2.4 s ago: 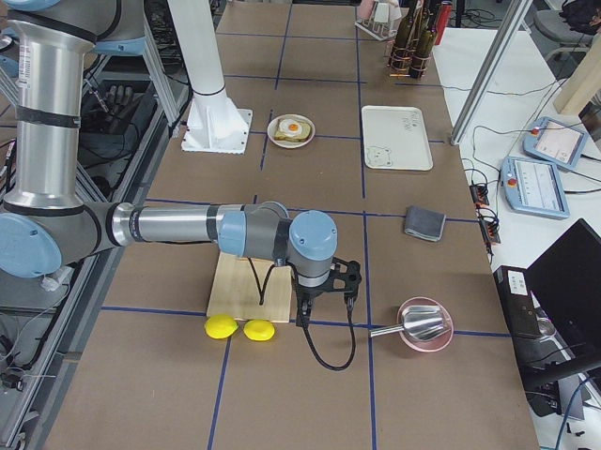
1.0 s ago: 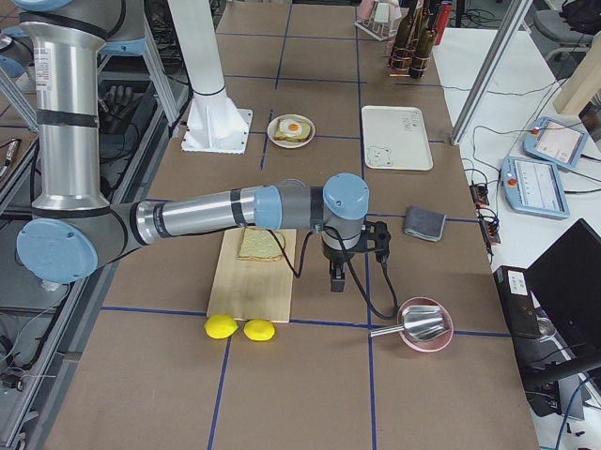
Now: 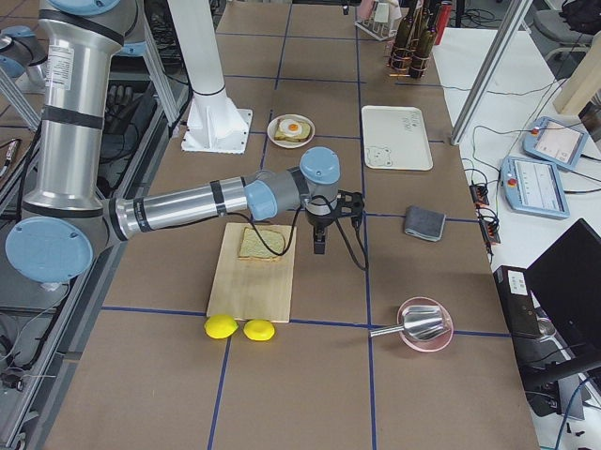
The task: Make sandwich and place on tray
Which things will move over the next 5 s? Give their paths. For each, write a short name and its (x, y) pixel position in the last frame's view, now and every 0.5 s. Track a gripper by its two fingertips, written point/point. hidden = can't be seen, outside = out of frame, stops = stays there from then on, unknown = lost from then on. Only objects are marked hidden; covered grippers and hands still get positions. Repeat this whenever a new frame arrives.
plain bread slice: (262, 245) (262, 245) (262, 245) (262, 245) (262, 245) (262, 246) (261, 247) (265, 234) (273, 209) (282, 183) (288, 158)
robot's left gripper: (343, 19)/(343, 22) (339, 42)/(341, 43) (337, 52)/(339, 54) stops
robot's right gripper: (314, 224)/(312, 252) (288, 225)/(285, 251) (277, 231)/(275, 256) (268, 243)/(266, 266) (262, 246)/(260, 266) (259, 252)/(258, 264) (258, 257)/(258, 261) (262, 244)/(262, 248) (273, 210)/(273, 211) (297, 161)/(297, 162) (306, 126)/(306, 127)

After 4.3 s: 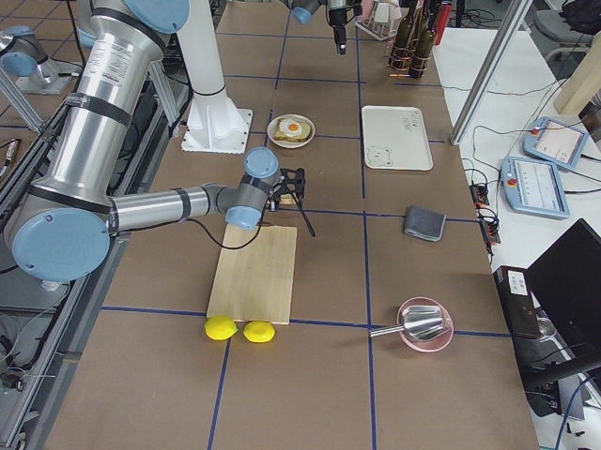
plain bread slice: (279, 194) (285, 169) (292, 144) (293, 132) stops
robot's left gripper: (337, 54)/(340, 56) (337, 54)/(340, 56) (338, 55)/(341, 57) (337, 56)/(341, 58) (337, 57)/(340, 59) (333, 67)/(336, 69) (316, 87)/(320, 92) (298, 102)/(300, 108) (293, 110)/(294, 115) (290, 114)/(291, 119) (291, 116)/(291, 119)
robot's right gripper: (285, 184)/(285, 184) (307, 135)/(307, 136) (298, 120)/(298, 121) (289, 124)/(289, 125) (292, 122)/(291, 130) (304, 116)/(300, 137) (310, 127)/(307, 147) stops

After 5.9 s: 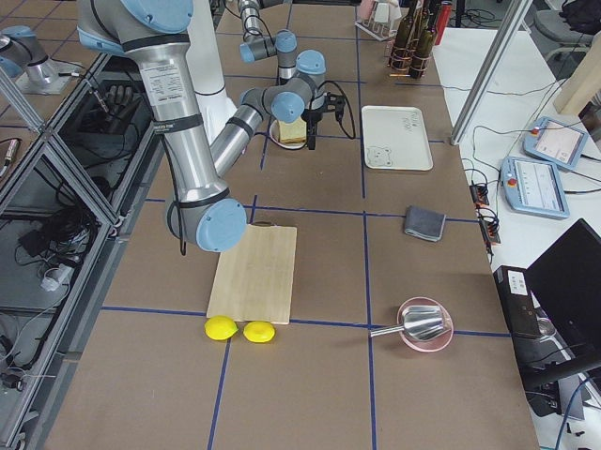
plain bread slice: (292, 130) (293, 126) (305, 120) (339, 110) (370, 103) (384, 111) (398, 119) (407, 125) stops
white plate with egg toast: (292, 131) (292, 127) (303, 122) (335, 114) (364, 108) (379, 116) (393, 124) (402, 130) stops
robot's left gripper: (291, 118)/(291, 119) (289, 112)/(289, 113) (297, 106)/(297, 106) (320, 97)/(321, 97) (348, 100)/(348, 100) (368, 111)/(369, 111) (377, 119)/(378, 119) (378, 122)/(379, 122) (371, 119)/(382, 120) (358, 102)/(371, 104) (344, 72)/(352, 77)
robot's right gripper: (313, 129)/(311, 149) (314, 129)/(312, 149) (317, 133)/(315, 153) (322, 155)/(324, 174) (324, 169)/(330, 189) (324, 171)/(331, 191) (324, 172)/(330, 191) (323, 171)/(330, 190) (324, 170)/(330, 190) (325, 172)/(331, 192) (327, 191)/(334, 212)

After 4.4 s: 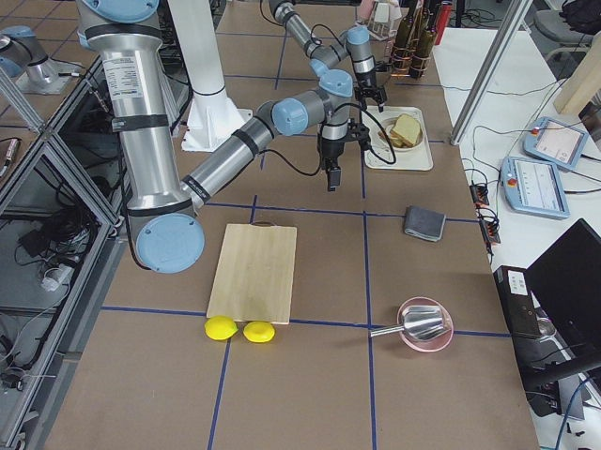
robot's left gripper: (360, 106)/(374, 108) (345, 76)/(353, 81) (349, 44)/(351, 52) (357, 10)/(354, 20) outside/(349, 2) outside stops
robot's right gripper: (325, 171)/(331, 191) (326, 187)/(332, 208) (332, 223)/(342, 248) (327, 255)/(336, 285) (328, 260)/(334, 291) (327, 267)/(330, 300) (327, 280)/(329, 315) (327, 287)/(329, 322) (325, 290)/(325, 326) stops

